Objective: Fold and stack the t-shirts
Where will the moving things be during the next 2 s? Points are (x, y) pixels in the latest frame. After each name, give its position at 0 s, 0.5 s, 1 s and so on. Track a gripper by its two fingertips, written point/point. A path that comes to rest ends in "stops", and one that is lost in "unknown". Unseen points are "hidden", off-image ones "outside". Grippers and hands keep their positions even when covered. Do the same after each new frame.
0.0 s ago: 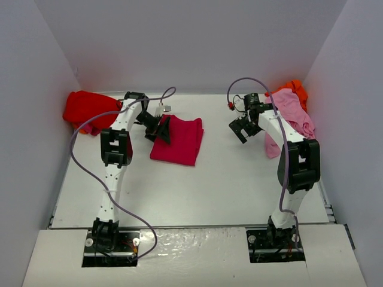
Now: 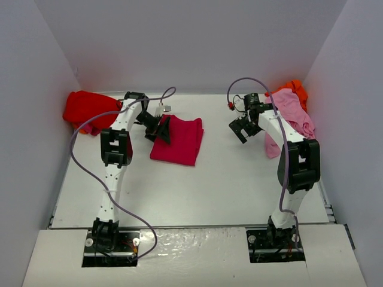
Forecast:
folded crimson t-shirt: (178, 141) (152, 131) (126, 121) (101, 111) (99, 112)
left gripper: (169, 143)/(163, 143) (143, 132)/(137, 132) (116, 121)/(111, 121) (89, 109)/(85, 109) (86, 110)/(82, 110)

